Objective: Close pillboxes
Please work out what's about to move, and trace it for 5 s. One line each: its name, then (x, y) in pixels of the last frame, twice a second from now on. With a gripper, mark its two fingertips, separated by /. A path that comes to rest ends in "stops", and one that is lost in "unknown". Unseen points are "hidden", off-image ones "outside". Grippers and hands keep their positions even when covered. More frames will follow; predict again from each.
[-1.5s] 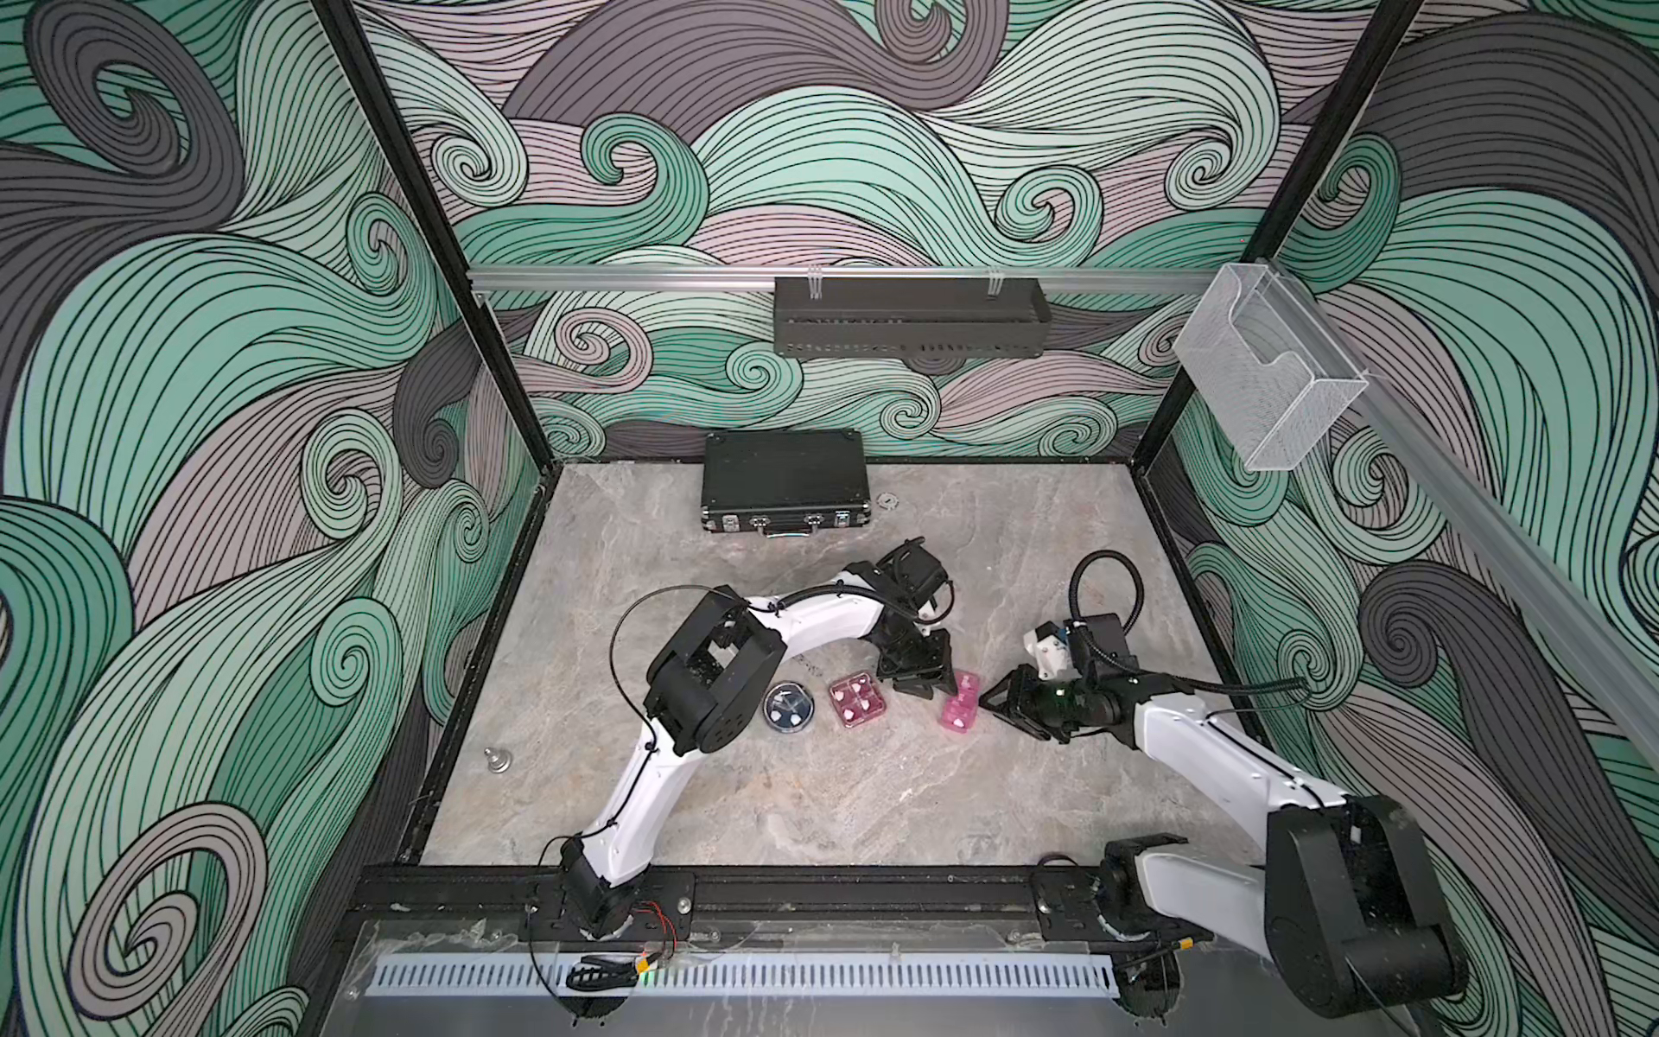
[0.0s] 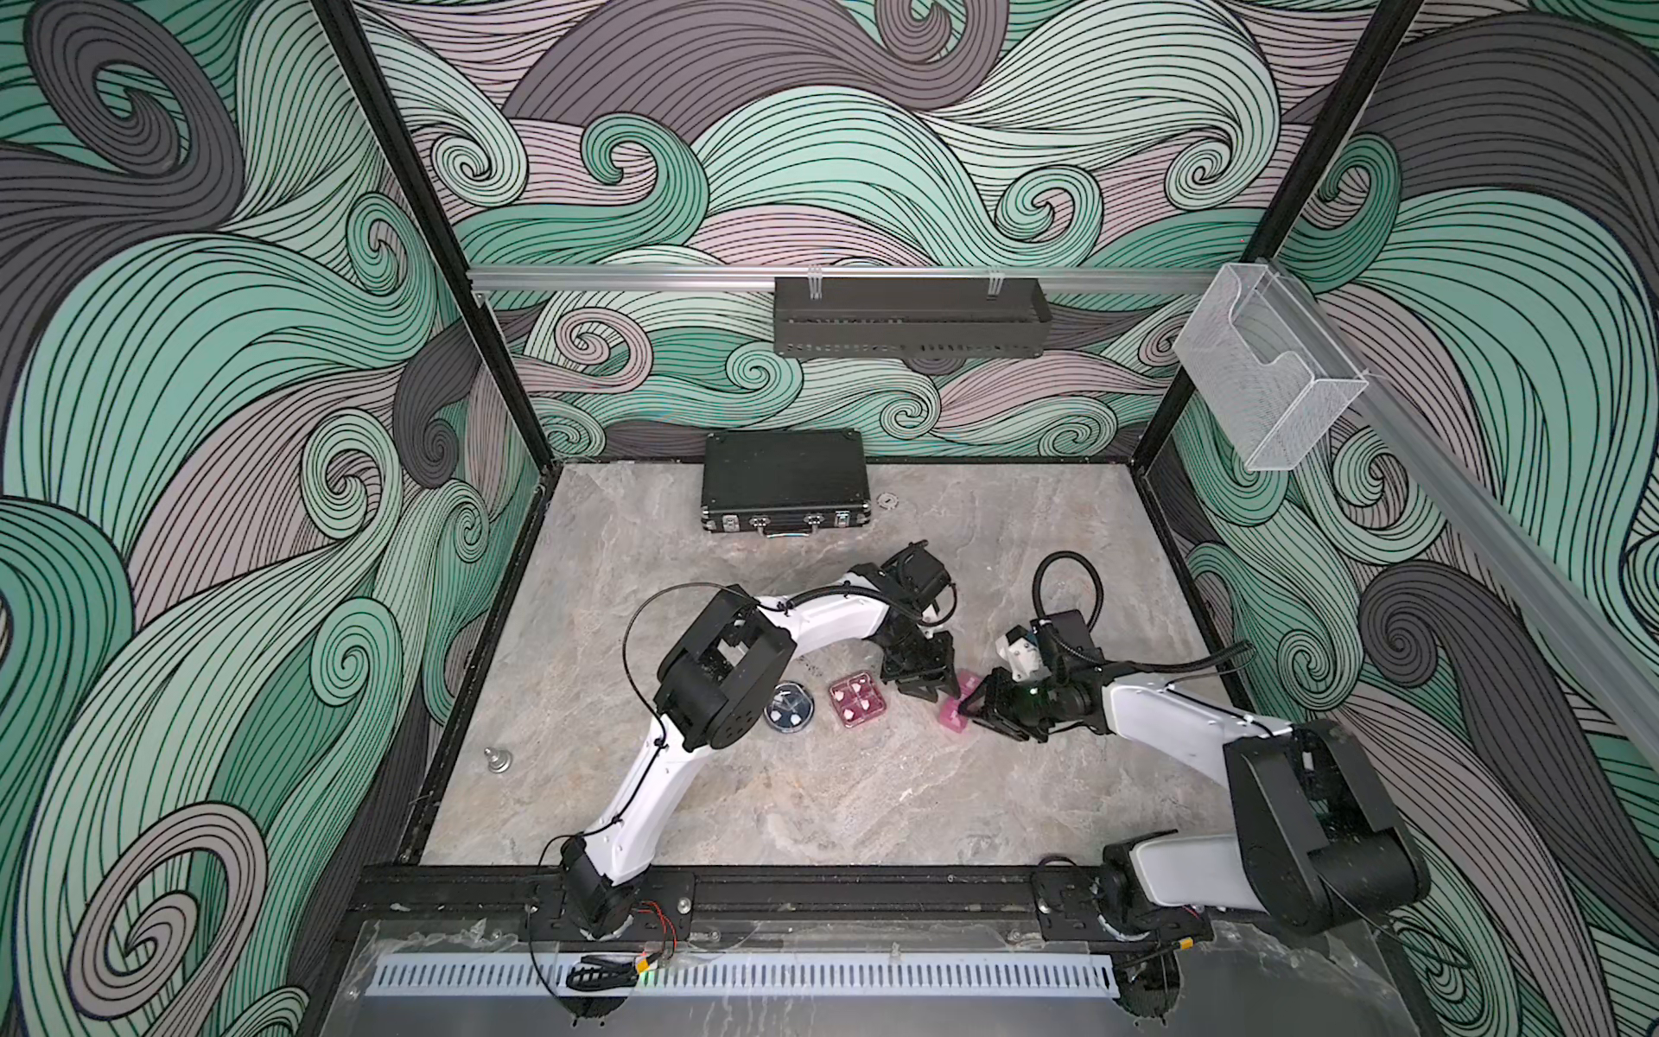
robot's left gripper: (938, 698)/(957, 695) (932, 691)/(951, 687) (932, 712)/(947, 708) (937, 718)/(948, 716) (943, 721)/(948, 720) (932, 719)/(947, 717) (907, 670)/(932, 664) (843, 651)/(899, 633) (835, 649)/(891, 629) (822, 646)/(876, 625) (820, 645)/(874, 623)
robot's right gripper: (959, 710)/(973, 719) (960, 709)/(972, 716) (959, 708)/(972, 715) (959, 708)/(971, 715) (959, 708)/(972, 715) (963, 683)/(983, 694) (955, 673)/(993, 690) (915, 668)/(953, 681) (899, 666)/(943, 676) (920, 720)/(975, 726) (907, 721)/(962, 727)

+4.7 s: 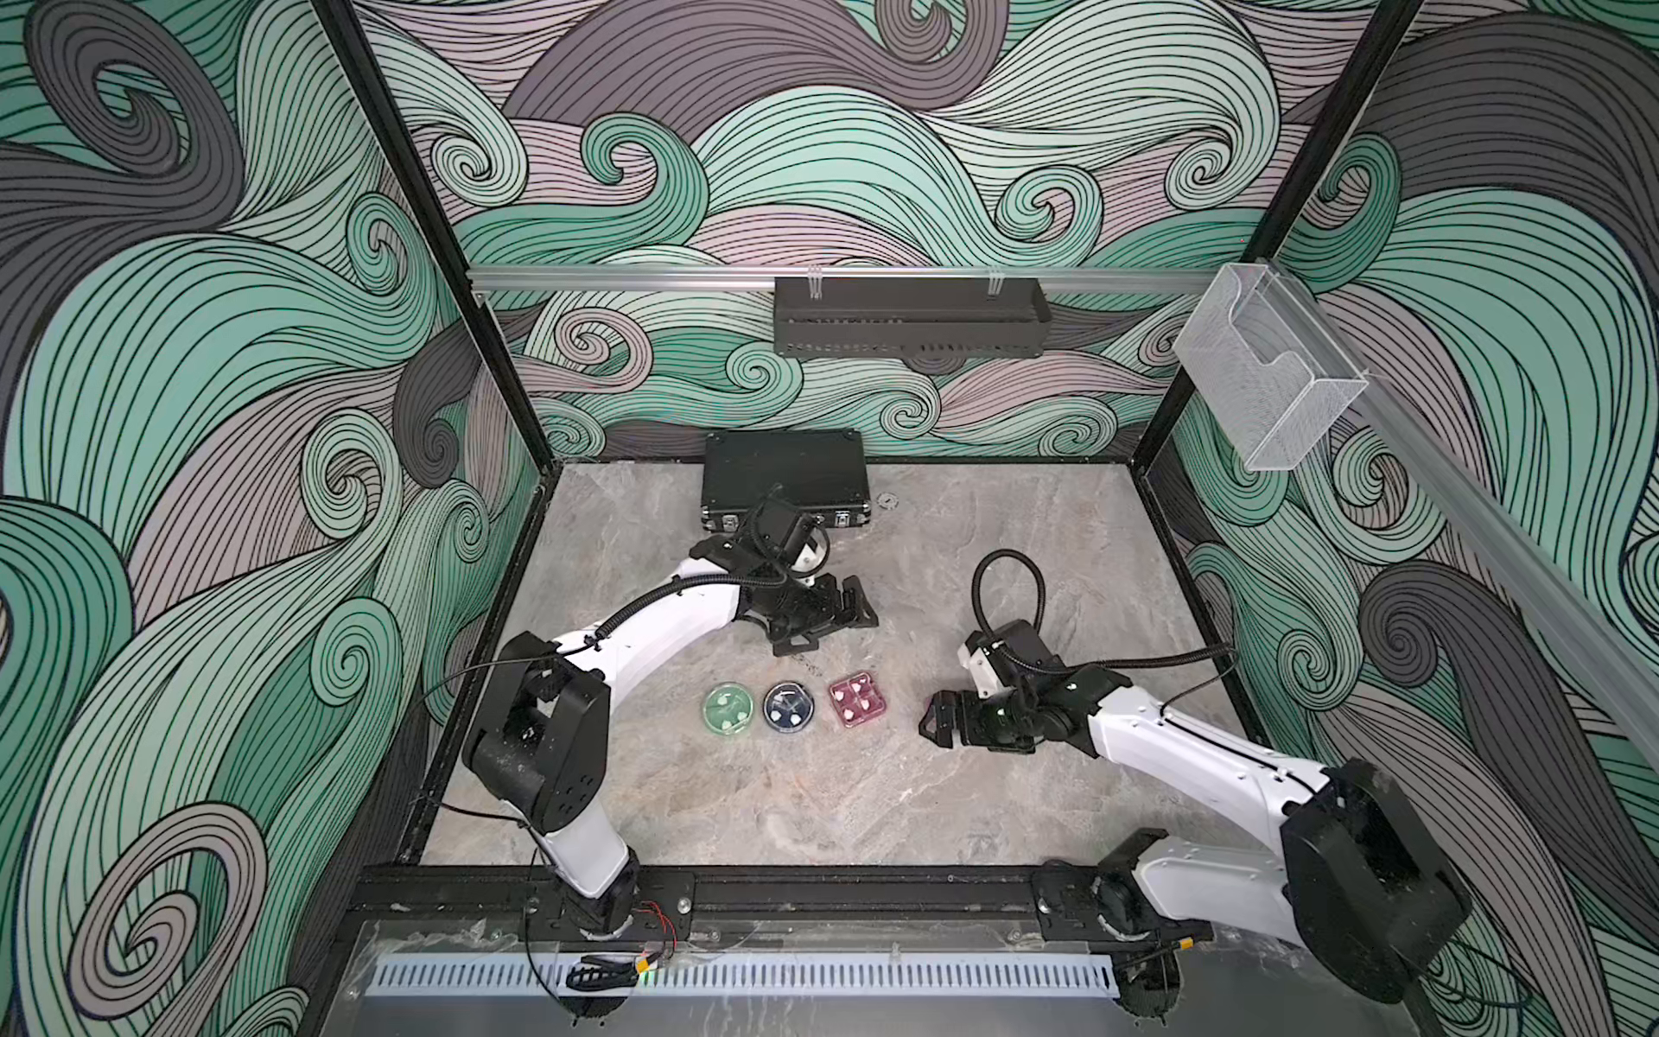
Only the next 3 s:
robot's left gripper: (820, 644)/(875, 623) (817, 647)/(872, 626) (815, 647)/(870, 625) (760, 629)/(820, 608) (575, 625)/(643, 609) (582, 612)/(645, 601) (605, 609)/(666, 603)
robot's right gripper: (921, 730)/(976, 735) (898, 716)/(951, 722) (884, 713)/(937, 718) (902, 677)/(959, 676) (1007, 595)/(1077, 597) (1051, 597)/(1118, 606) (1032, 593)/(1095, 597)

